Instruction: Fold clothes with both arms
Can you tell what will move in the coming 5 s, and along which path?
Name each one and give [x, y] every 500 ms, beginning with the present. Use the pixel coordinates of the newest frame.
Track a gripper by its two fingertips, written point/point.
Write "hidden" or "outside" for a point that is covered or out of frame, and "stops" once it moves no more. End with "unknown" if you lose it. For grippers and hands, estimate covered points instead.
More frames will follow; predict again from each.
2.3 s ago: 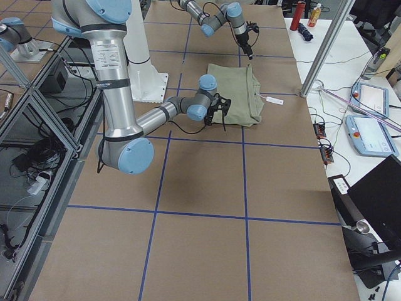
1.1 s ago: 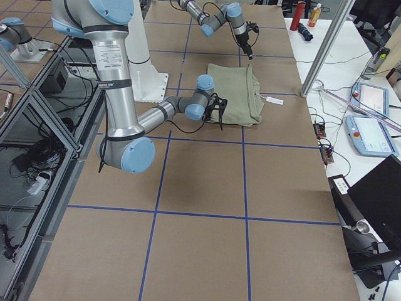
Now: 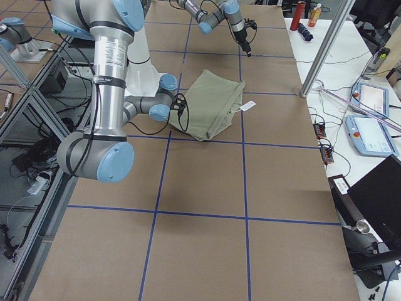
olive green shirt: [209, 105] [197, 109] [193, 110] [192, 111] [192, 111] [192, 111] [192, 111] [194, 109] [197, 107] [200, 104] [216, 99]
robot's left gripper: [244, 52]/[249, 57] [244, 51]/[248, 56] [234, 56]/[238, 61] [211, 65]/[215, 70] [194, 72]/[199, 78] [194, 73]/[198, 79] [195, 74]/[199, 79] [195, 76]/[198, 79] [200, 75]/[201, 75] [216, 70]/[216, 70] [235, 69]/[235, 69]
robot's right gripper: [166, 118]/[166, 118] [143, 118]/[143, 118] [156, 105]/[153, 115] [181, 99]/[178, 114] [191, 99]/[189, 114] [192, 99]/[190, 114] [192, 99]/[190, 114] [193, 99]/[190, 114] stops

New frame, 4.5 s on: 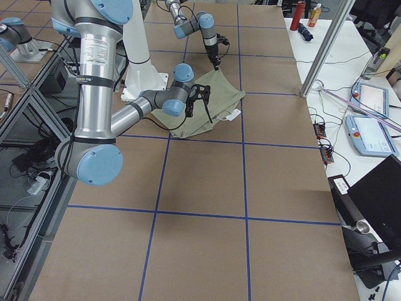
olive green shirt: [200, 104] [216, 99] [224, 96] [231, 94] [235, 93] stops
robot's left gripper: [216, 70]/[217, 70] [236, 69]/[236, 69] [252, 66]/[252, 66] [269, 72]/[269, 72] [272, 73]/[274, 75] [270, 68]/[272, 74] [253, 56]/[254, 62] [230, 46]/[231, 51] [223, 43]/[223, 49] [222, 44]/[222, 50] [221, 46]/[221, 51]
robot's right gripper: [193, 100]/[191, 115] [194, 102]/[192, 117] [194, 103]/[192, 117] [194, 103]/[192, 118] [194, 103]/[192, 118] [196, 105]/[194, 119] [202, 98]/[200, 111] [202, 92]/[204, 103] [199, 95]/[202, 105] [199, 98]/[202, 108] [198, 101]/[201, 110]

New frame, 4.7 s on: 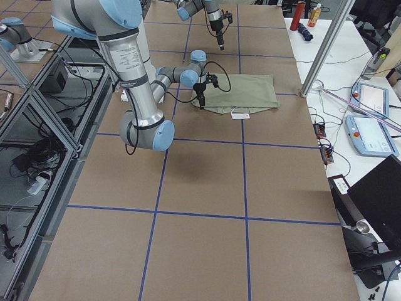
robot's right gripper: [198, 99]/[202, 109] [198, 101]/[201, 110] [198, 103]/[201, 112] [199, 108]/[201, 117] [196, 112]/[199, 122] [208, 103]/[211, 113] [218, 100]/[221, 109] [220, 103]/[223, 111] [219, 106]/[223, 114] [220, 110]/[224, 119] [221, 114]/[225, 123]

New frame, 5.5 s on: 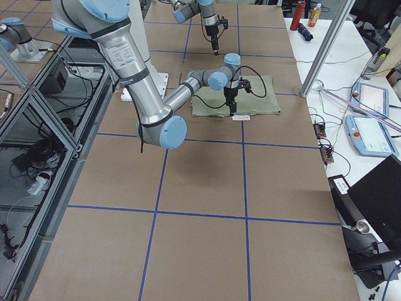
robot's left gripper: [217, 50]/[216, 56] [214, 52]/[214, 57] [192, 65]/[194, 70] [188, 74]/[191, 79] [190, 74]/[193, 80] [191, 75]/[194, 80] [191, 75]/[194, 80] [192, 77]/[195, 82] [193, 79]/[195, 82] [193, 80]/[193, 81] [191, 77]/[192, 77]
robot's right gripper: [226, 107]/[230, 117] [231, 97]/[235, 108] [225, 93]/[229, 105] [222, 93]/[225, 104] [221, 93]/[225, 105] [221, 94]/[225, 105] [221, 94]/[225, 105] [221, 94]/[225, 105] [221, 94]/[225, 105] [221, 94]/[225, 105] [214, 91]/[215, 102]

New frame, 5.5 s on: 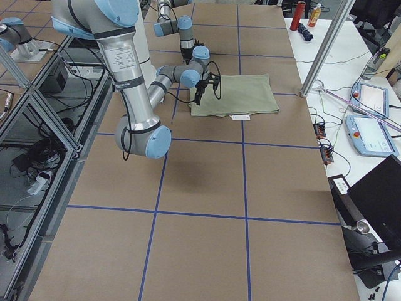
robot's right gripper: [203, 93]/[199, 104] [198, 99]/[192, 109] [196, 102]/[190, 112] [194, 103]/[188, 113] [195, 104]/[189, 114] [197, 104]/[191, 114] [198, 105]/[191, 114] [197, 105]/[191, 115] [196, 109]/[193, 113] [195, 108]/[194, 109] [196, 104]/[195, 105]

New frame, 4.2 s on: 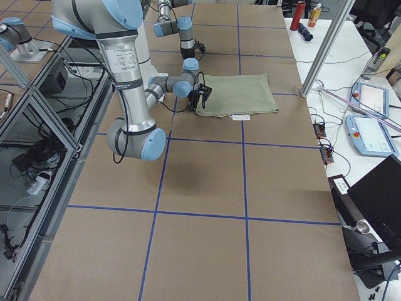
olive green shirt: [233, 95] [233, 95] [229, 93] [221, 92] [220, 92] [220, 92] [222, 92] [225, 92] stops
robot's left gripper: [190, 77]/[191, 77] [190, 77]/[191, 77] [188, 74]/[188, 74] [176, 70]/[176, 70] [174, 63]/[174, 64] [192, 59]/[192, 60] [211, 65]/[211, 65] [224, 68]/[224, 68] [238, 67]/[239, 68] [255, 58]/[258, 63] [258, 45]/[261, 51]
robot's right gripper: [195, 109]/[194, 111] [195, 106]/[195, 107] [194, 101]/[193, 102] [179, 88]/[178, 90] [177, 85]/[177, 87] [199, 83]/[198, 85] [221, 83]/[220, 85] [229, 87]/[228, 89] [239, 91]/[238, 93] [253, 94]/[247, 102] [263, 107]/[257, 118]

